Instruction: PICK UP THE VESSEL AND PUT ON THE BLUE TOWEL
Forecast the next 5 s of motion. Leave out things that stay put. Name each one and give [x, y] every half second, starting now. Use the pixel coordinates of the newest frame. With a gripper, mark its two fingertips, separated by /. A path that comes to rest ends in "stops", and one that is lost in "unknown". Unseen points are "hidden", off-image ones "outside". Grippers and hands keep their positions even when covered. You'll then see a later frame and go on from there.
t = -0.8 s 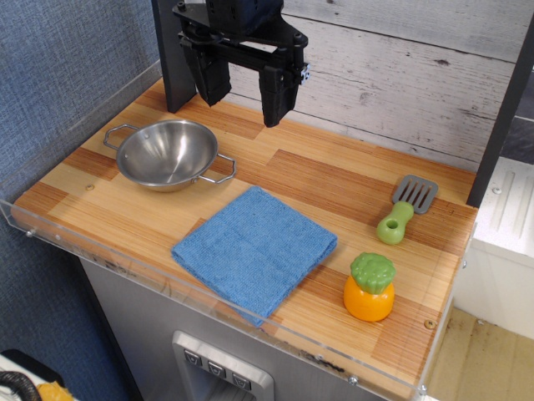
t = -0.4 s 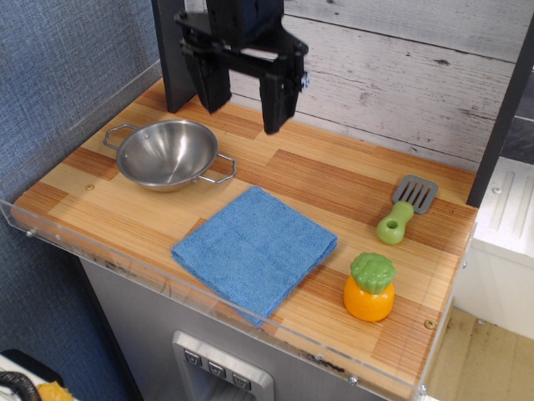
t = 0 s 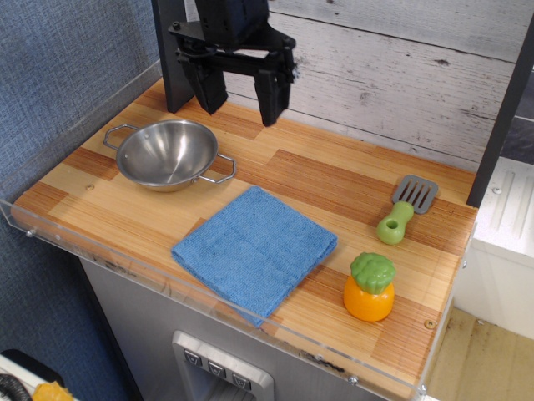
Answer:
steel two-handled bowl: [168, 155] [168, 155] [168, 155] [168, 155] [169, 155] [167, 155] [166, 153] [177, 142] [202, 122] [234, 157] [226, 190]
blue towel: [255, 252] [255, 252] [255, 252] [255, 252] [255, 252] [255, 252] [255, 252] [255, 252] [255, 252] [253, 252] [244, 249]
black robot gripper: [212, 113]/[268, 125] [200, 121]/[257, 134] [194, 136]/[250, 150] [189, 145]/[243, 155] [184, 155]/[237, 163] [193, 165]/[234, 171] [200, 159]/[222, 165] [207, 138]/[220, 143] [235, 116]/[249, 123] [270, 153]/[283, 161] [263, 195]/[277, 203]

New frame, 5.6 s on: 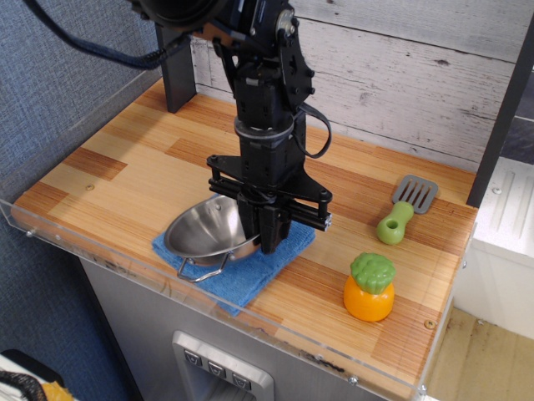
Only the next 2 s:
steel two-handled bowl: [217, 231] [226, 233] stops
black robot gripper: [255, 245]/[269, 253] [261, 222]/[299, 239] [245, 174]/[294, 195] [224, 121]/[281, 143] [211, 89]/[273, 112]

